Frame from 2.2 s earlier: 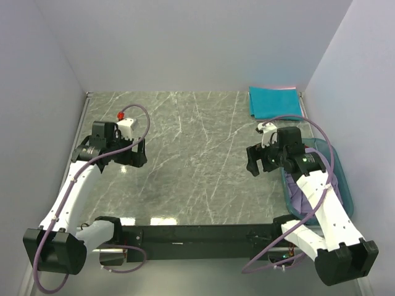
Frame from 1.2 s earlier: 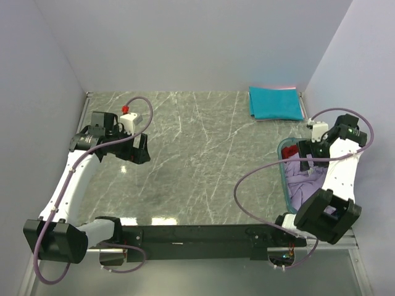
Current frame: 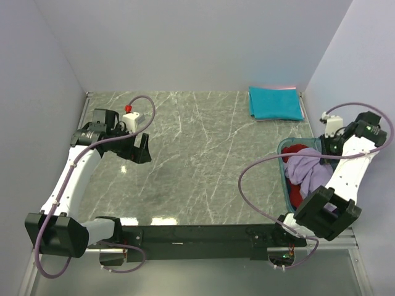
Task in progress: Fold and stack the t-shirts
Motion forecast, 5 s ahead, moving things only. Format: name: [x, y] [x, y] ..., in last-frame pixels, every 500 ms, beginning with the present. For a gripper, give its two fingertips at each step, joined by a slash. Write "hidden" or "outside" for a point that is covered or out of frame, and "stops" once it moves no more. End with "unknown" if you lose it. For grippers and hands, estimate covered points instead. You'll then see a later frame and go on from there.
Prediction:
purple t-shirt: [315, 176] [310, 148] [252, 154] [194, 161] [190, 160] [189, 160] [184, 152] stops
robot's left gripper: [134, 152]/[151, 159] [132, 146]/[150, 152] [116, 125]/[133, 125] [116, 128]/[132, 129] [141, 166]/[152, 173] [140, 169]/[148, 173] [116, 152]/[125, 154] [122, 158]/[134, 162] [129, 172]/[140, 177] [131, 182]/[134, 184] [129, 174]/[132, 176]
robot's right gripper: [321, 163]/[321, 163] [323, 103]/[323, 103] [270, 60]/[270, 60] [201, 117]/[211, 108] [220, 181]/[227, 173] [216, 182]/[223, 174] [229, 150]/[237, 143] [214, 168]/[219, 160] [216, 179]/[222, 170] [221, 176]/[221, 176] [226, 151]/[232, 144]

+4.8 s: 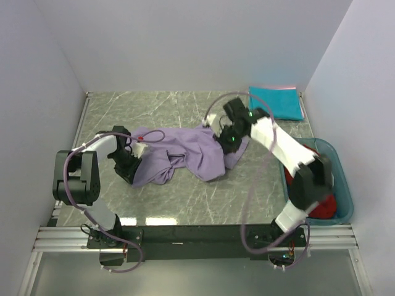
purple t-shirt: [185, 152] [185, 152] [185, 152] [183, 152] [180, 152] [179, 152] [180, 152] [180, 152] [181, 149] [187, 140] [195, 138]
robot's left gripper: [130, 182]/[132, 183] [130, 174]/[135, 176] [128, 177]/[137, 181] [131, 181]/[137, 185] [116, 174]/[116, 174] [111, 158]/[111, 158] [112, 158]/[112, 158] [112, 159]/[112, 159] [113, 158]/[113, 158] [94, 124]/[94, 124] [56, 105]/[56, 105]
robot's right gripper: [225, 154]/[225, 154] [234, 150]/[240, 143] [226, 160]/[234, 155] [226, 160]/[226, 160] [229, 156]/[229, 156] [213, 160]/[221, 152] [215, 155]/[224, 151] [210, 156]/[215, 154] [211, 155]/[211, 155] [254, 102]/[254, 102] [297, 100]/[297, 100]

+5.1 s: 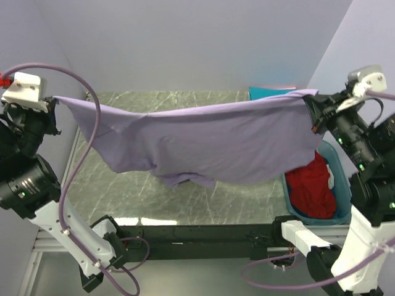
purple t-shirt: [197, 137] [191, 123] [180, 82] [181, 93] [188, 152] [185, 179] [179, 167] [176, 161] stops
robot's left gripper: [53, 97]/[53, 97] [82, 75]/[82, 75] [49, 44]/[49, 44] [8, 61]/[8, 61] [44, 92]/[44, 92] [100, 140]/[100, 140] [98, 117]/[98, 117] [94, 103]/[102, 101] [112, 152]/[117, 152] [120, 183]/[123, 184] [111, 189]/[114, 190]
robot's right gripper: [304, 90]/[304, 90] [264, 63]/[264, 63] [275, 26]/[275, 26] [319, 48]/[319, 48] [286, 60]/[286, 60] [234, 113]/[234, 113] [227, 104]/[227, 104] [226, 92]/[240, 87] [238, 129]/[246, 123] [244, 149]/[250, 145] [248, 164]/[254, 159]

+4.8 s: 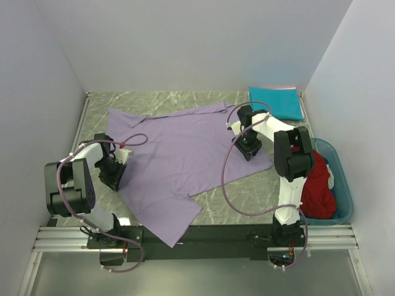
purple t-shirt: [176, 161] [172, 167] [172, 167] [172, 168] [172, 168] [172, 168] [172, 168] [172, 168] [173, 168] stops
robot's left gripper: [114, 189]/[117, 190] [99, 181]/[102, 182] [102, 149]/[107, 151] [115, 169]/[119, 170] [115, 167]/[119, 168] [129, 156]/[133, 158] [130, 158]/[134, 160] [131, 158]/[134, 159] [113, 116]/[117, 116] [112, 113]/[118, 113] [110, 110]/[118, 109]
robot's right gripper: [248, 160]/[253, 156] [248, 178]/[253, 173] [237, 156]/[243, 151] [240, 171]/[244, 167] [235, 147]/[240, 145] [229, 125]/[234, 123] [228, 126]/[233, 124] [230, 127]/[230, 127] [232, 115]/[232, 115] [234, 104]/[234, 104] [234, 104]/[234, 104]

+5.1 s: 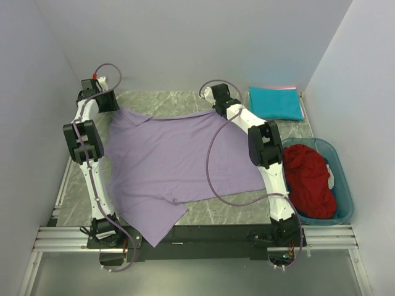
robot's left gripper: [111, 110]/[119, 108] [115, 106]/[123, 105] [115, 106]/[122, 106] [115, 107]/[122, 106] [116, 107]/[123, 106] [116, 109]/[123, 108] [116, 110]/[123, 109] [118, 113]/[122, 112] [118, 115]/[122, 115] stops
robot's right gripper: [234, 105]/[234, 105] [234, 110]/[235, 108] [233, 99]/[236, 96] [233, 99]/[242, 96] [229, 103]/[238, 100] [229, 111]/[236, 109] [232, 113]/[235, 112] [232, 118]/[239, 115] [229, 121]/[240, 114] [229, 122]/[238, 112] [228, 135]/[237, 126]

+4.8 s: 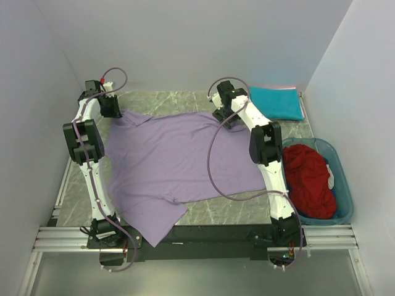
robot's left gripper: [117, 117]/[121, 116] [117, 117]/[121, 117] [117, 117]/[121, 117] [117, 117]/[121, 117] [116, 118]/[120, 117] [115, 118]/[119, 118] [112, 109]/[117, 108] [112, 111]/[119, 110] [113, 110]/[117, 109] [116, 105]/[116, 105] [110, 101]/[115, 100]
robot's right gripper: [229, 129]/[238, 120] [227, 133]/[237, 128] [234, 120]/[240, 119] [233, 124]/[238, 123] [230, 128]/[237, 127] [234, 128]/[234, 128] [235, 120]/[235, 120] [236, 118]/[236, 118] [235, 117]/[235, 117] [236, 114]/[236, 114] [236, 111]/[236, 111]

